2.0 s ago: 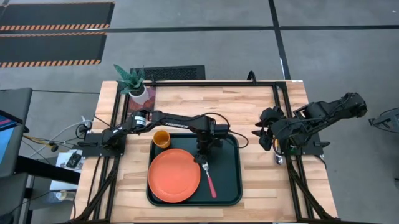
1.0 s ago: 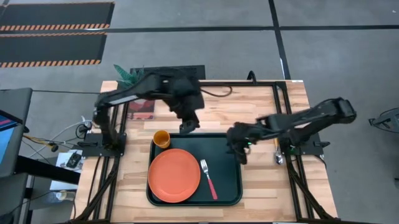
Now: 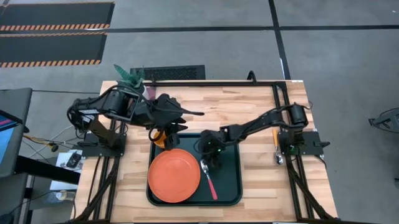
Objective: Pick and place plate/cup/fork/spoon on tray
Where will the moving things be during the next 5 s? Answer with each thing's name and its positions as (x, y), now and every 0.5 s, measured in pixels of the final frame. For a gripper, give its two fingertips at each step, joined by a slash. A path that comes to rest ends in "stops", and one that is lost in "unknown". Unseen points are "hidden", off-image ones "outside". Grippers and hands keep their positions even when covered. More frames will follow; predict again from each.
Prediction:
fork with pink handle: (209, 179) (210, 181) (206, 181) (205, 179) (204, 176) (203, 174) (203, 174) (203, 174) (203, 175) (213, 174) (214, 173)
robot's right gripper: (203, 166)/(201, 160) (202, 165)/(202, 162) (202, 162)/(202, 161) (204, 155)/(204, 154) (205, 154)/(204, 153) (202, 156)/(202, 149) (202, 158)/(202, 152) (203, 158)/(203, 156) (206, 156)/(206, 156) (214, 154)/(214, 154) (213, 155)/(213, 155)

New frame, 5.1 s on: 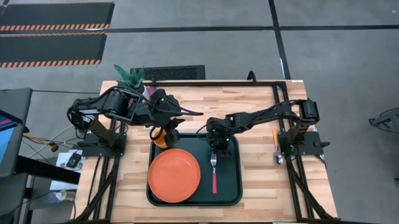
spoon with orange handle: (277, 147) (277, 147) (277, 147) (277, 147) (277, 147) (277, 147) (277, 147) (275, 152) (274, 152) (275, 153) (265, 145)
robot's right gripper: (213, 155)/(213, 155) (213, 156)/(213, 156) (212, 156)/(212, 155) (212, 157)/(212, 154) (236, 143)/(237, 136) (268, 159)/(273, 153) (275, 160)/(280, 155) (275, 165)/(280, 160) (274, 168)/(279, 163) (276, 167)/(279, 164) (271, 163)/(271, 163)

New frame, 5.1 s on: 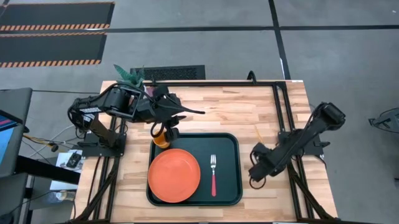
spoon with orange handle: (262, 144) (229, 138) (229, 154) (229, 170) (227, 177) (225, 180) (225, 180) (225, 177) (225, 176) stops
robot's left gripper: (184, 112)/(185, 116) (184, 115)/(185, 120) (184, 114)/(185, 119) (183, 107)/(185, 112) (183, 104)/(184, 108) (181, 97)/(183, 102) (179, 92)/(182, 96) (178, 87)/(181, 91) stops
robot's right gripper: (269, 158)/(269, 158) (248, 141)/(248, 141) (236, 129)/(236, 129) (237, 153)/(237, 153) (229, 161)/(229, 161) (226, 162)/(226, 162) (226, 161)/(226, 161) stops

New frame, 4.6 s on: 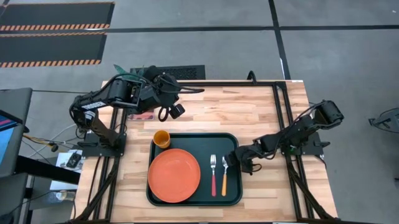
robot's left gripper: (177, 84)/(180, 88) (177, 84)/(180, 88) (178, 85)/(181, 89) (177, 82)/(180, 86) (176, 83)/(178, 87) (148, 86)/(150, 90) (140, 106)/(141, 108) (149, 117)/(150, 119) (153, 118)/(154, 120) stops
robot's right gripper: (225, 160)/(224, 160) (225, 159)/(224, 159) (225, 156)/(222, 156) (226, 147)/(224, 144) (264, 104)/(265, 101) (269, 120)/(268, 117) (262, 127)/(261, 124) (253, 130)/(253, 128) stops

